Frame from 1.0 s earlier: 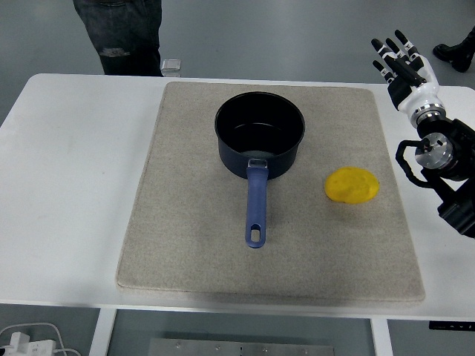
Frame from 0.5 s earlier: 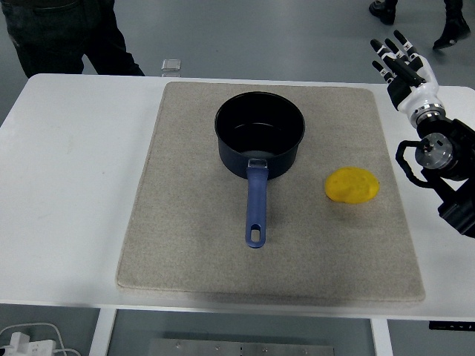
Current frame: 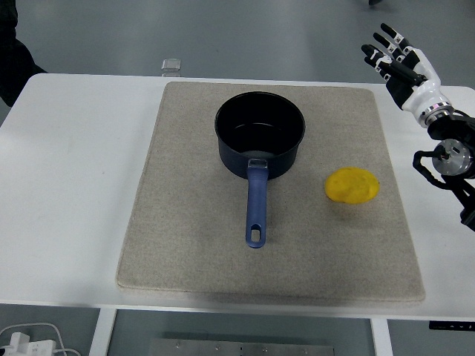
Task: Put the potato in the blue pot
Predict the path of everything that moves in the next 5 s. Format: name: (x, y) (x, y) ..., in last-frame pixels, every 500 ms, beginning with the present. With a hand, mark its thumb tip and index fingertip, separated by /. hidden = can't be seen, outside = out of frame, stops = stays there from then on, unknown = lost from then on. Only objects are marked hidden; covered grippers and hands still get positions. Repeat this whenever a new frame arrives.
yellow potato: (352, 185) (352, 185) (352, 185) (352, 185) (352, 185) (352, 185) (352, 185) (352, 185) (352, 186) (348, 167) (334, 121)
right robot hand: (364, 48)/(383, 26) (351, 103)/(360, 67) (372, 138)/(373, 94) (372, 171)/(367, 123) (362, 189)/(356, 136) (349, 193)/(344, 139) (345, 197)/(341, 144) (346, 205)/(341, 155) (343, 204)/(337, 166) (337, 181)/(332, 147) (322, 136)/(318, 100)

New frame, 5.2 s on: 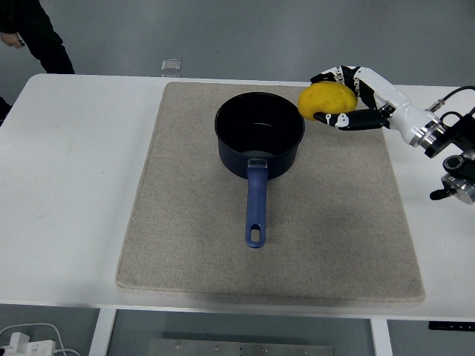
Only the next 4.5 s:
yellow potato: (327, 101) (264, 106) (247, 106) (247, 116) (248, 120) (251, 115) (249, 127) (247, 135) stops
right robot hand: (315, 116)/(312, 79) (254, 121)/(247, 85) (237, 121)/(229, 86) (238, 130)/(231, 96) (239, 134)/(233, 101) (241, 129)/(235, 95) (244, 122)/(242, 74) (271, 94)/(282, 47) (311, 64)/(330, 32) (347, 40)/(370, 24)

